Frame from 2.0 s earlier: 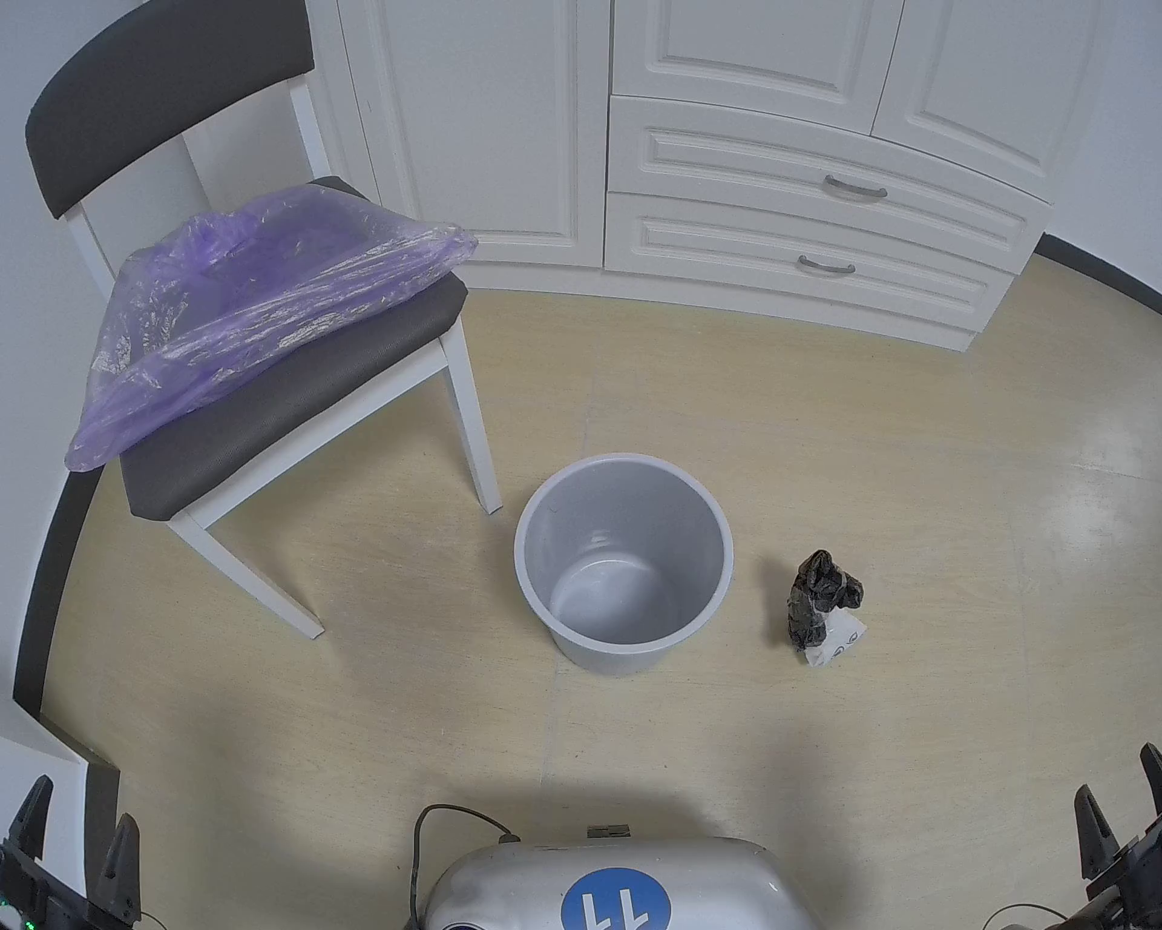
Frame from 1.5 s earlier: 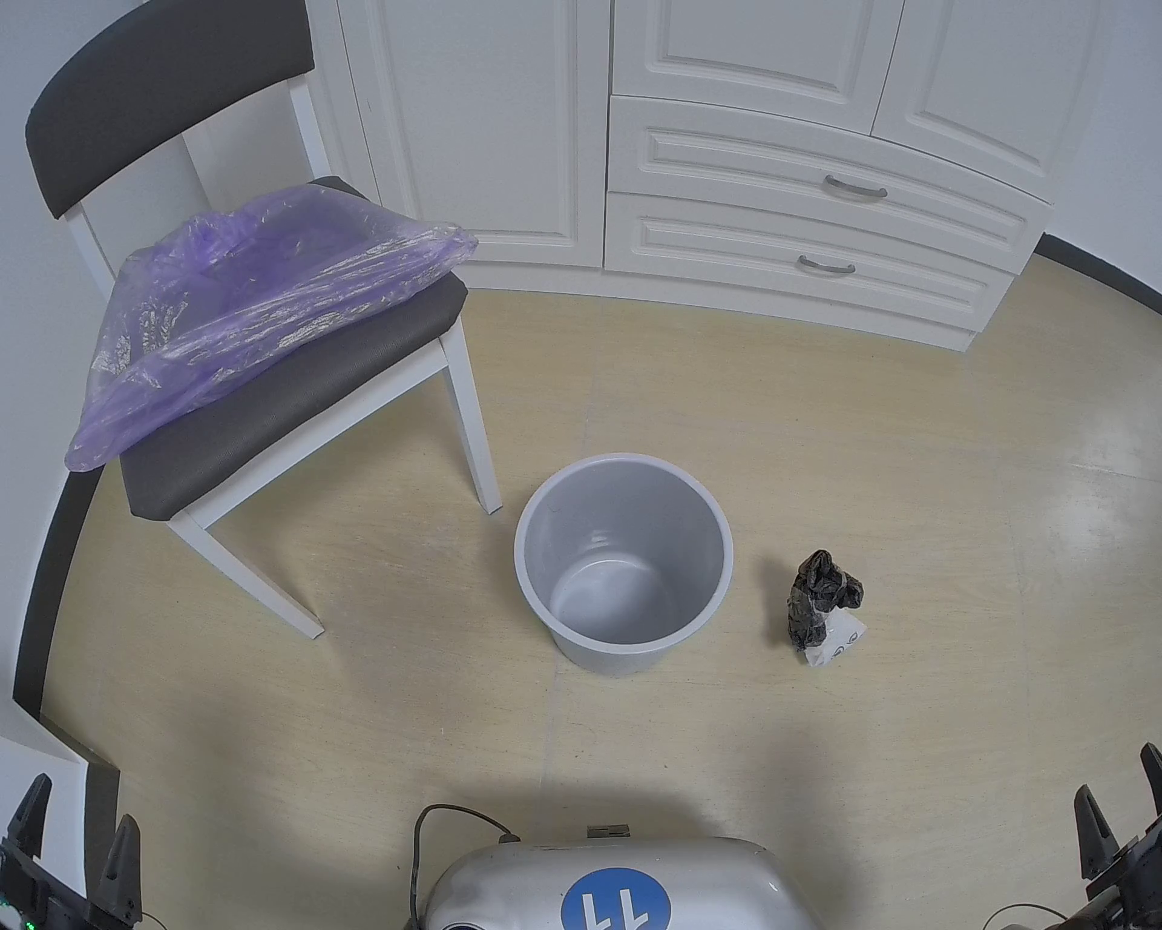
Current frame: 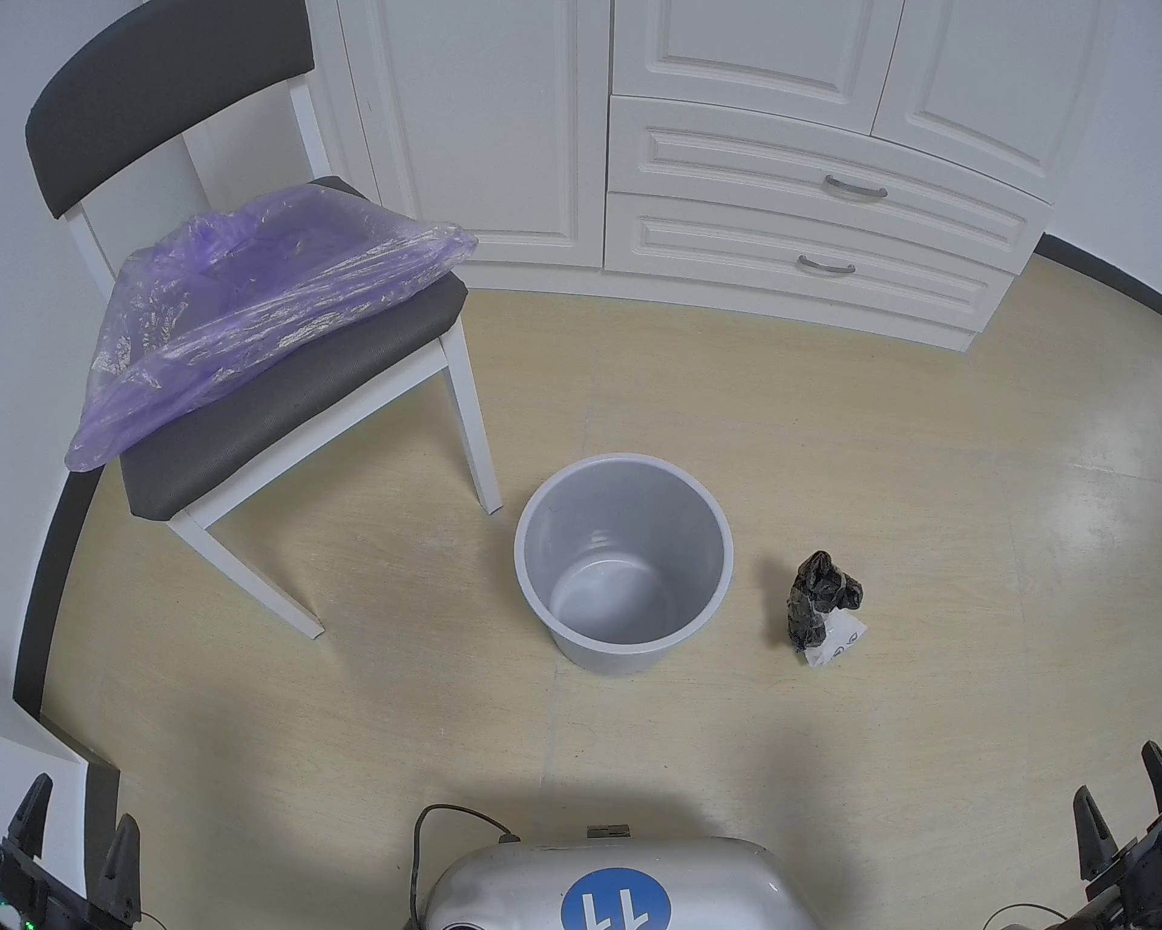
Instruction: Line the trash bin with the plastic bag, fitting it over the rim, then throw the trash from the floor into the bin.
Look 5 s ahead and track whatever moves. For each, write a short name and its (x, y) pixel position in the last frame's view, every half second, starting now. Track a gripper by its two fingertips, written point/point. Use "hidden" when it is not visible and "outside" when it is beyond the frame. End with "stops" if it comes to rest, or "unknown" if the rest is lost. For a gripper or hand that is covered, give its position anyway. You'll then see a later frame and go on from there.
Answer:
robot's left gripper: (49, 779)/(128, 816) (1, 734)/(81, 778) outside/(76, 777) (10, 647)/(95, 697) (3, 572)/(91, 615) (0, 554)/(85, 592) outside/(74, 568) (3, 494)/(70, 516) (13, 499)/(72, 502) (17, 477)/(75, 466) (21, 460)/(74, 426)
robot's right gripper: (1082, 791)/(1145, 748) (1082, 791)/(1146, 746) (1141, 742)/outside (1117, 649)/outside (1083, 534)/(1139, 506) (1056, 516)/(1120, 492) (1048, 442)/(1108, 441) (999, 442)/(1065, 451) (972, 453)/(1044, 462) (972, 453)/(1044, 462) (978, 437)/(1049, 450)

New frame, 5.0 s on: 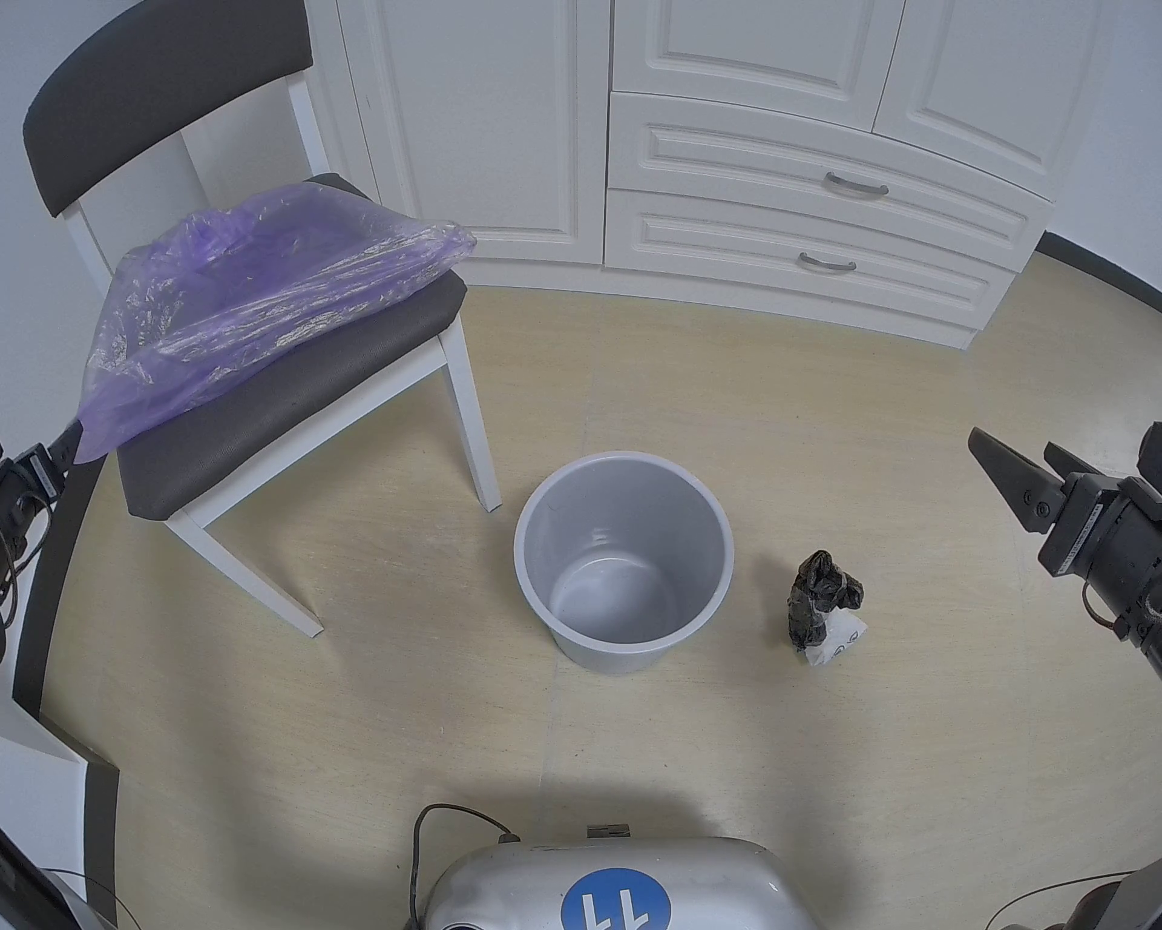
robot's left gripper: (21, 460)/(74, 426) (15, 435)/(65, 394) (25, 482)/(76, 443) (28, 493)/(79, 460) (43, 489)/(87, 443) (43, 470)/(83, 416) (48, 464)/(88, 415) (62, 479)/(101, 435) (64, 469)/(102, 428) (60, 448)/(91, 404) (72, 425)/(73, 423)
robot's right gripper: (978, 437)/(1049, 450) (985, 425)/(1055, 441) (993, 444)/(1067, 458) (1011, 442)/(1084, 457) (1016, 432)/(1087, 450) (1018, 431)/(1089, 449) (1019, 430)/(1089, 448) (1023, 427)/(1092, 447) stops

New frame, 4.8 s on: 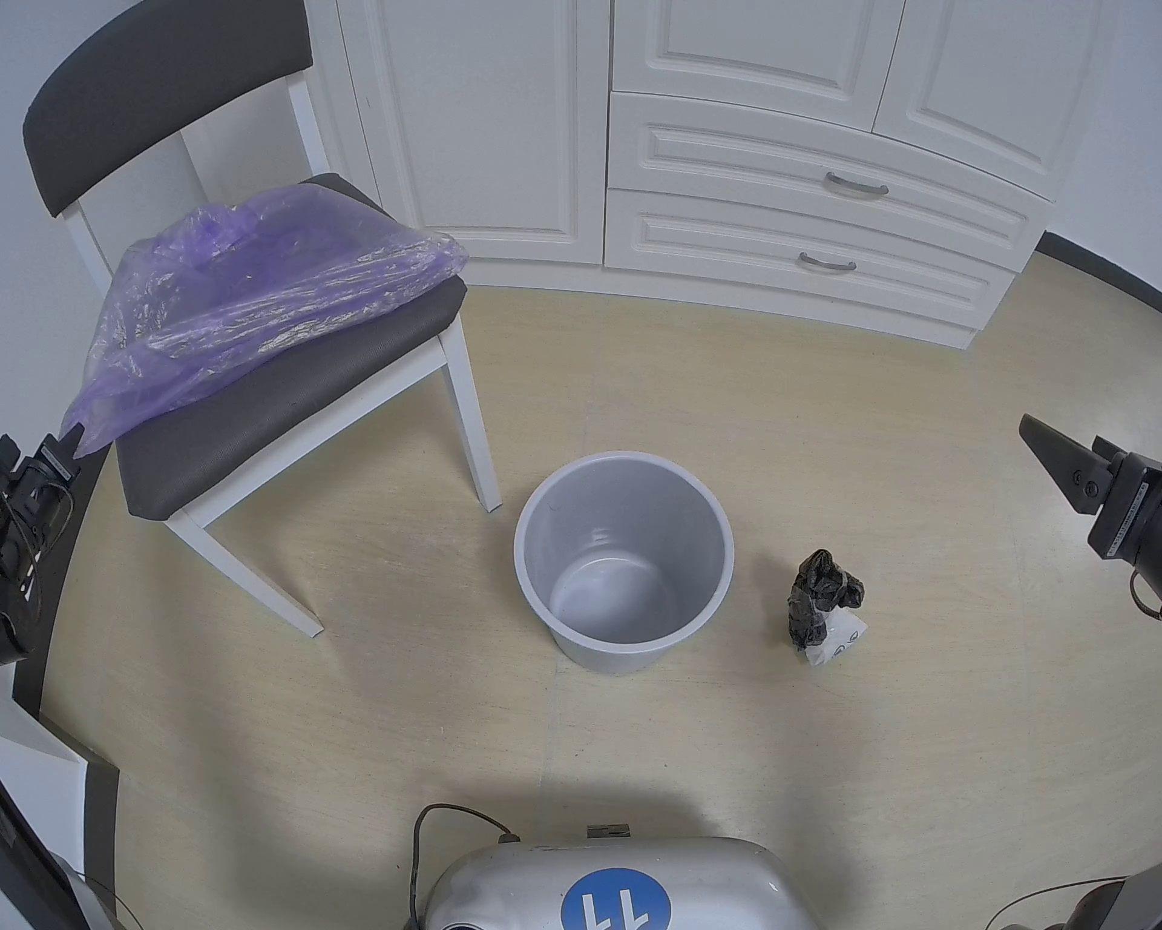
purple plastic bag: (245, 300) (257, 293) (268, 285) (279, 282) (287, 292) (302, 318) (318, 348) (342, 405) (367, 486) (379, 582) (376, 630)
robot's left gripper: (74, 433)/(77, 429) (68, 422)/(69, 420) (88, 400)/(91, 397) (127, 374)/(130, 372) (139, 348)/(142, 346) (154, 345)/(156, 344) (173, 369)/(175, 369) (173, 404)/(174, 406) (172, 436)/(172, 439) (182, 468)/(182, 473) (182, 482)/(181, 488)
robot's right gripper: (1028, 424)/(1096, 444) (1036, 362)/(1105, 392) (1025, 382)/(1096, 406) (961, 434)/(1048, 421) (893, 531)/(992, 486) (866, 561)/(972, 508) (857, 565)/(963, 514) (815, 554)/(927, 512) (780, 590)/(895, 542) (749, 577)/(862, 541) (700, 658)/(812, 608)

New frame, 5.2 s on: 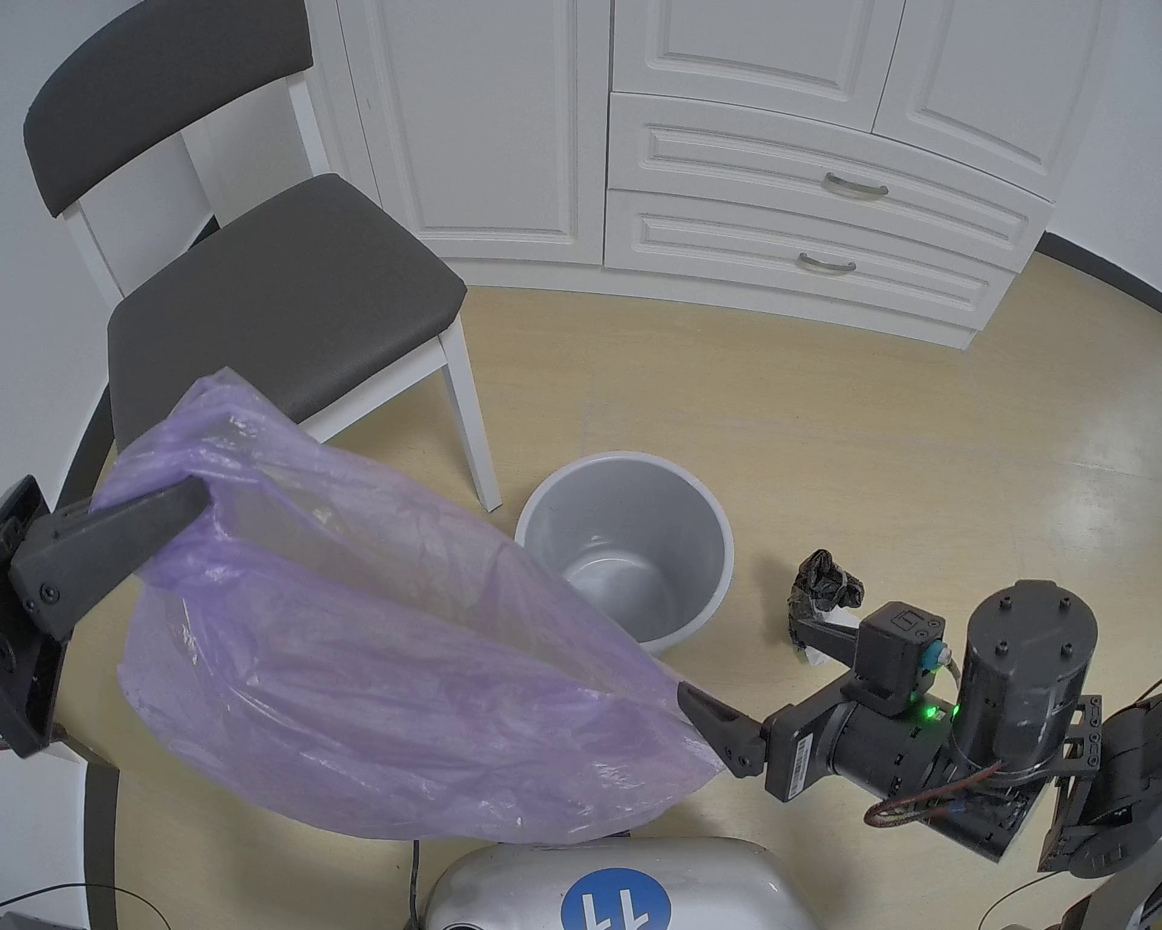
purple plastic bag: (374, 638) (367, 599) (387, 554) (376, 534) (353, 559) (348, 603) (363, 645) (372, 667) (366, 671) (358, 660) (343, 638)
robot's left gripper: (196, 476)/(195, 481) (217, 408)/(217, 411) (212, 421)/(213, 423) (183, 451)/(183, 455) (162, 460)/(161, 465) (168, 460)/(167, 465) (174, 462)/(173, 466) (176, 460)/(175, 465) (173, 458)/(172, 463) stops
robot's right gripper: (687, 689)/(800, 630) (629, 816)/(743, 724) (708, 712)/(817, 640) (748, 591)/(845, 569) (691, 614)/(789, 597) (700, 610)/(798, 594) (693, 714)/(791, 671) (705, 763)/(801, 696) (668, 803)/(764, 732) (655, 839)/(751, 757) (594, 809)/(688, 749)

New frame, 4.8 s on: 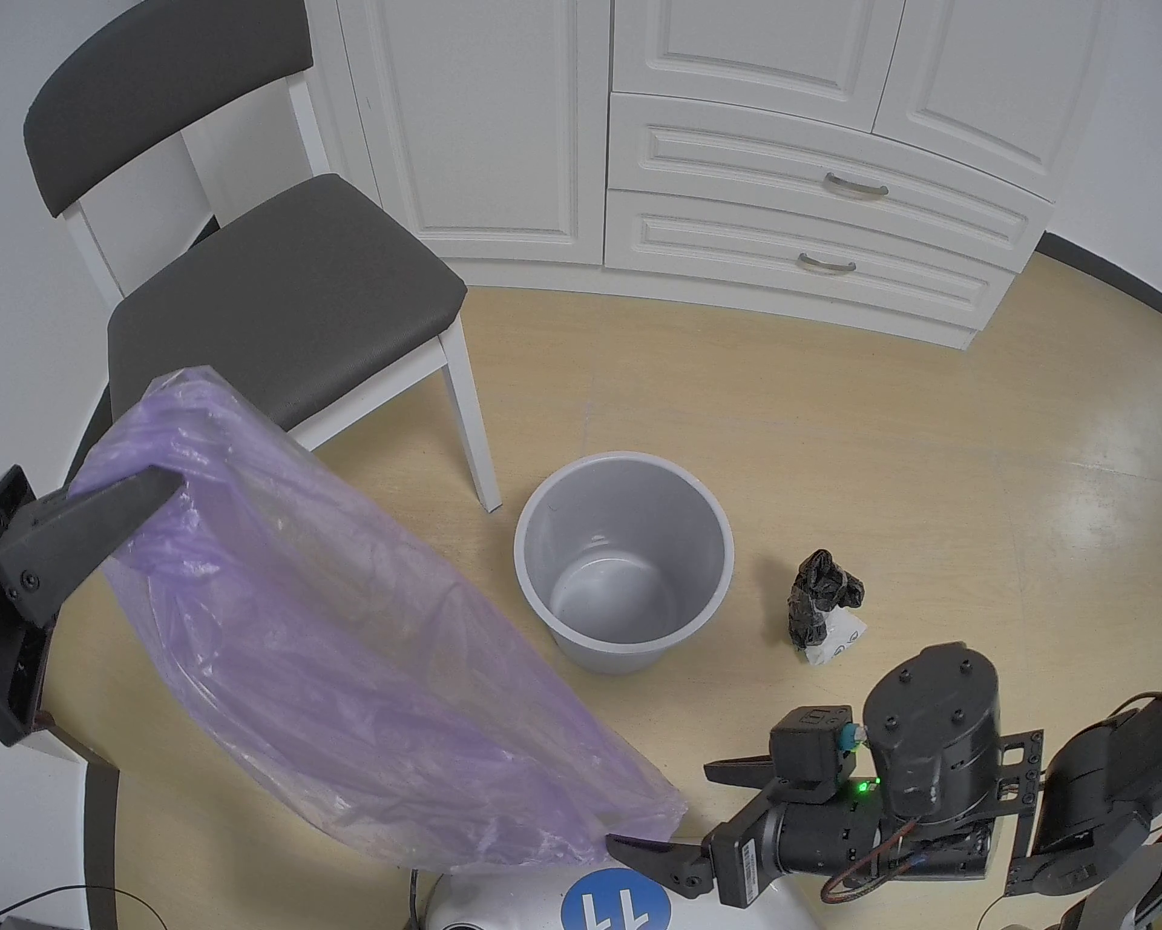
purple plastic bag: (356, 654) (323, 613) (304, 589) (292, 577) (292, 591) (278, 578) (276, 567) (272, 576) (281, 594) (288, 598) (297, 606)
robot's left gripper: (168, 456)/(167, 461) (159, 448)/(158, 452) (140, 415)/(138, 419) (136, 412)/(134, 416) (132, 407)/(130, 411) (101, 361)/(97, 364) (80, 336)/(75, 338) stops
robot's right gripper: (615, 844)/(709, 774) (579, 783)/(672, 737) (550, 722)/(643, 693) (554, 700)/(643, 680) (551, 734)/(636, 710) (538, 738)/(620, 725) (534, 732)/(616, 720) (549, 720)/(628, 709) (566, 708)/(645, 697) (564, 735)/(641, 717) (576, 776)/(645, 758)

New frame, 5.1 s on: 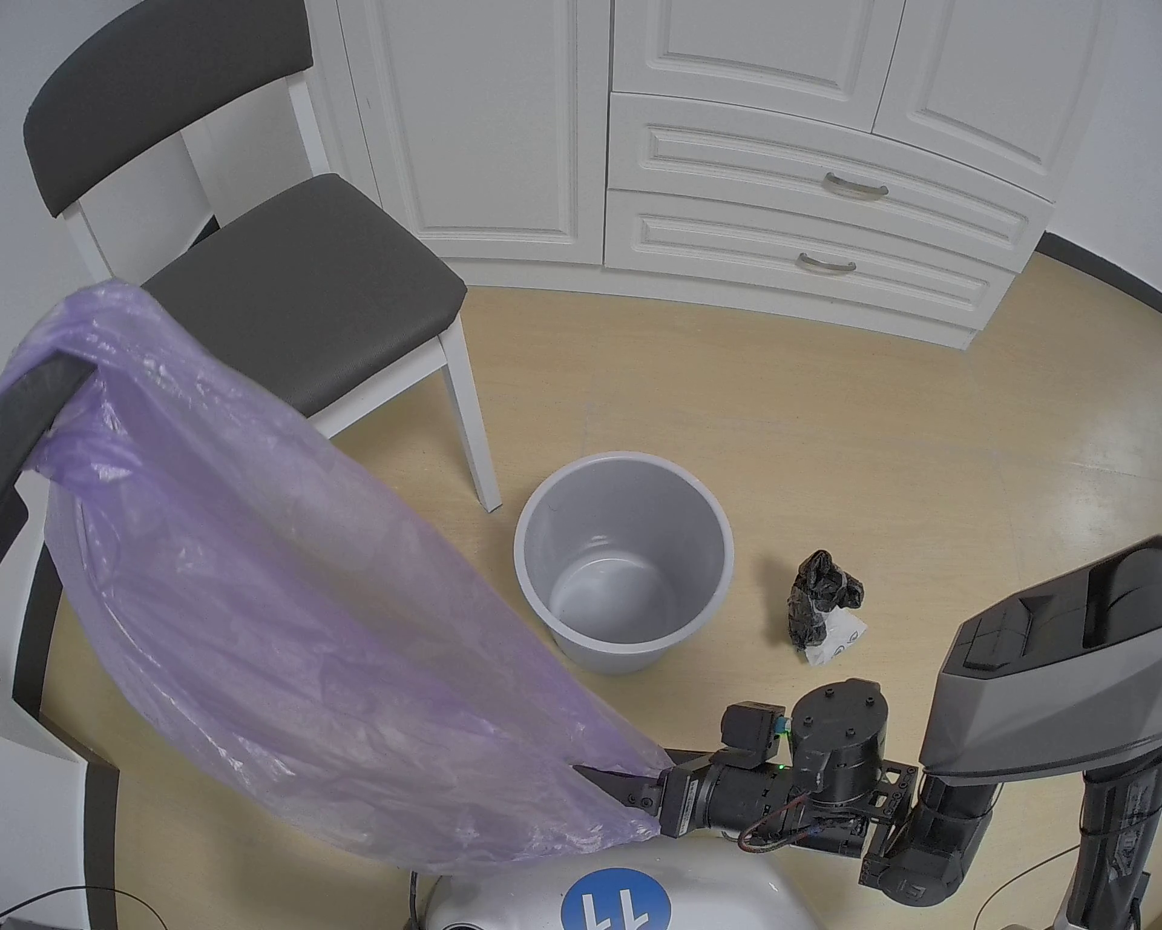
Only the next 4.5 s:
purple plastic bag: (300, 608) (306, 601) (312, 593) (323, 572) (338, 582) (330, 581) (304, 581) (300, 586) stops
robot's left gripper: (84, 342)/(79, 345) (83, 343)/(78, 345) (76, 340)/(71, 342) (110, 355)/(106, 357) (135, 370)/(132, 372) (129, 365)/(126, 368) (127, 365)/(124, 367) (117, 360)/(113, 362) (110, 360)/(106, 362) (107, 359)/(103, 361)
robot's right gripper: (579, 774)/(647, 755) (580, 764)/(649, 743) (614, 751)/(632, 745) (646, 710)/(650, 708) (618, 728)/(678, 699) (616, 756)/(693, 715) (619, 764)/(622, 763) (577, 784)/(651, 750) (571, 785)/(643, 754) (605, 773)/(610, 771)

